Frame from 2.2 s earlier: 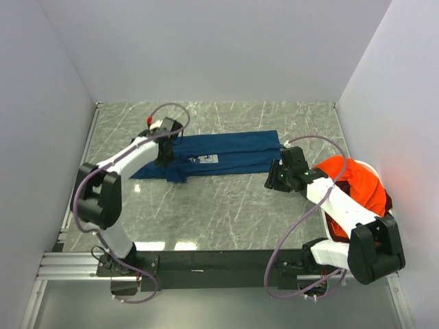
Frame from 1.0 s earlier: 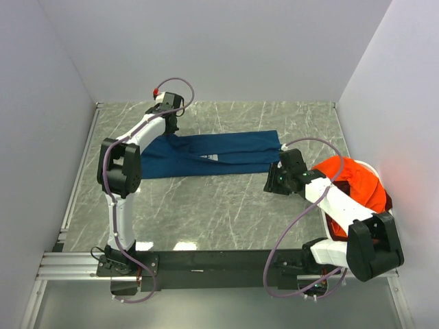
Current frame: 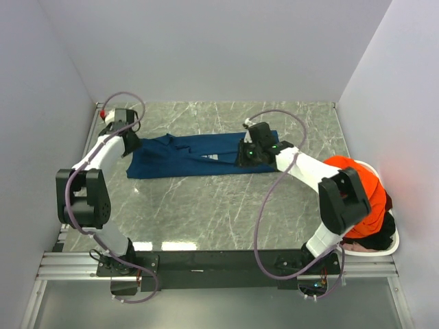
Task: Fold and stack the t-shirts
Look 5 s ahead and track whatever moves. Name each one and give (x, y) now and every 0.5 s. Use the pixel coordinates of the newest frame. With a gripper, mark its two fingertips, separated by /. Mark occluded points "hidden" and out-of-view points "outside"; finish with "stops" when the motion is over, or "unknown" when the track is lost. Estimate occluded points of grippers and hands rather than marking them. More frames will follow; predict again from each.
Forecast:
blue t-shirt: (205, 156) (205, 156) (205, 156) (205, 156) (205, 156) (203, 159) (198, 169) (194, 178) (198, 183) (202, 188) (209, 191)
robot's left gripper: (127, 152)/(136, 147) (127, 173)/(129, 171) (125, 175)/(127, 173) (122, 175)/(127, 172) (128, 167)/(135, 160) (131, 176)/(137, 170) (119, 168)/(126, 161) (126, 151)/(143, 139) (142, 155)/(159, 146) (153, 164)/(170, 157) (182, 150)/(200, 148)
robot's right gripper: (234, 165)/(237, 165) (224, 169)/(225, 169) (228, 162)/(229, 162) (251, 144)/(255, 145) (262, 152)/(268, 154) (264, 166)/(269, 168) (245, 214)/(251, 214) (238, 217)/(247, 213) (243, 206)/(250, 203) (238, 225)/(243, 222) (215, 250)/(219, 246)

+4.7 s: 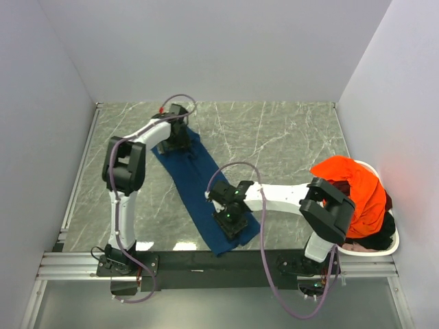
blue t-shirt: (204, 190) (210, 190) (210, 188) (210, 185) (211, 183) stops
robot's left gripper: (167, 155)/(184, 150) (184, 144)/(203, 143) (184, 136)/(203, 135) (196, 131)/(209, 129) (203, 144)/(213, 142) (210, 143)/(217, 141) (215, 144)/(222, 143) (217, 142)/(217, 142) (203, 137)/(203, 137) (199, 140)/(199, 140) (235, 146)/(239, 148)
robot's right gripper: (228, 241)/(233, 237) (213, 249)/(219, 244) (229, 198)/(237, 196) (250, 185)/(257, 186) (249, 188)/(256, 188) (250, 190)/(257, 191) (249, 192)/(256, 192) (245, 179)/(251, 180) (240, 167)/(245, 168) (240, 168)/(245, 169) (251, 173)/(257, 174)

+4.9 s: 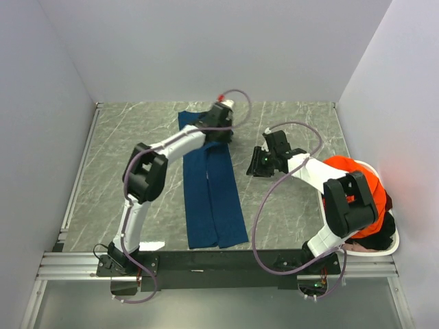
robot's left gripper: (229, 139)/(231, 139) (223, 145)/(235, 147) (182, 150)/(194, 148) (179, 158)/(186, 156) (177, 158)/(185, 156) (175, 158)/(186, 156) (217, 149)/(225, 151) (227, 152)/(233, 155) stops
robot's right gripper: (248, 173)/(253, 174) (254, 166)/(259, 167) (232, 138)/(238, 138) (217, 139)/(222, 137) (225, 136)/(227, 136) (233, 133)/(233, 133) stops

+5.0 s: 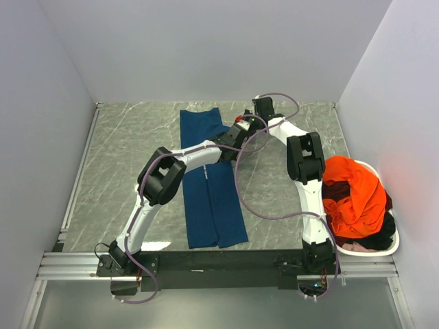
robot's left gripper: (229, 153)/(230, 153) (223, 147)/(224, 147) (214, 148)/(214, 148) (205, 142)/(205, 142) (200, 142)/(200, 142) (197, 142)/(198, 142) (195, 146)/(199, 144) (202, 139)/(205, 138) (201, 151)/(205, 149) (190, 156)/(197, 153) (171, 216)/(192, 213)
robot's right gripper: (233, 133)/(233, 133) (232, 132)/(232, 132) (227, 124)/(227, 124) (217, 114)/(220, 116) (225, 132)/(230, 135) (233, 134)/(238, 135) (239, 149)/(244, 151) (231, 162)/(236, 163) (230, 177)/(234, 178) (227, 200)/(233, 200) (241, 230)/(248, 229)

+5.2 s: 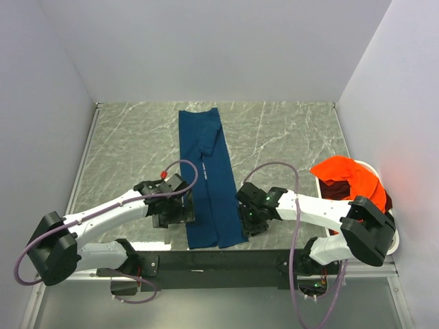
blue t-shirt: (211, 181) (211, 181) (211, 181) (211, 181) (209, 176) (207, 170) (206, 164) (205, 160) stops
robot's left gripper: (169, 226)/(192, 223) (172, 235)/(196, 232) (180, 242)/(194, 241) (184, 245)/(193, 245) (192, 252)/(192, 252) (189, 220)/(189, 220) (184, 185)/(184, 185) (179, 170)/(179, 170) (180, 167)/(180, 167) (171, 163)/(183, 160) (190, 186)/(193, 186)
robot's right gripper: (243, 236)/(250, 235) (241, 240)/(247, 239) (242, 240)/(242, 240) (241, 240)/(241, 240) (243, 246)/(243, 246) (235, 215)/(235, 215) (230, 180)/(230, 180) (228, 163)/(228, 163) (228, 162)/(228, 162) (222, 157)/(225, 157) (208, 170)/(208, 170)

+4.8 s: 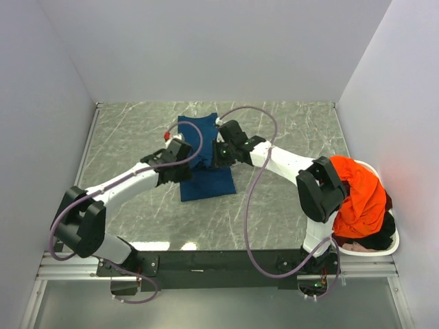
blue t-shirt: (204, 158) (204, 159) (204, 161) (204, 163) (204, 164) (208, 170) stops
robot's left gripper: (187, 177)/(189, 176) (190, 195)/(193, 195) (190, 197)/(192, 197) (185, 196)/(187, 195) (183, 201)/(184, 200) (177, 211)/(180, 209) (189, 174)/(192, 173) (188, 168)/(189, 167) (163, 157)/(174, 151) (156, 197)/(172, 187) (169, 209)/(187, 201)
robot's right gripper: (212, 166)/(212, 166) (206, 174)/(206, 174) (210, 128)/(210, 128) (217, 172)/(219, 172) (222, 194)/(224, 195) (233, 203)/(235, 204) (217, 161)/(219, 162) (222, 160)/(224, 161) (231, 158)/(235, 160) (236, 192)/(245, 192) (231, 203)/(240, 203)

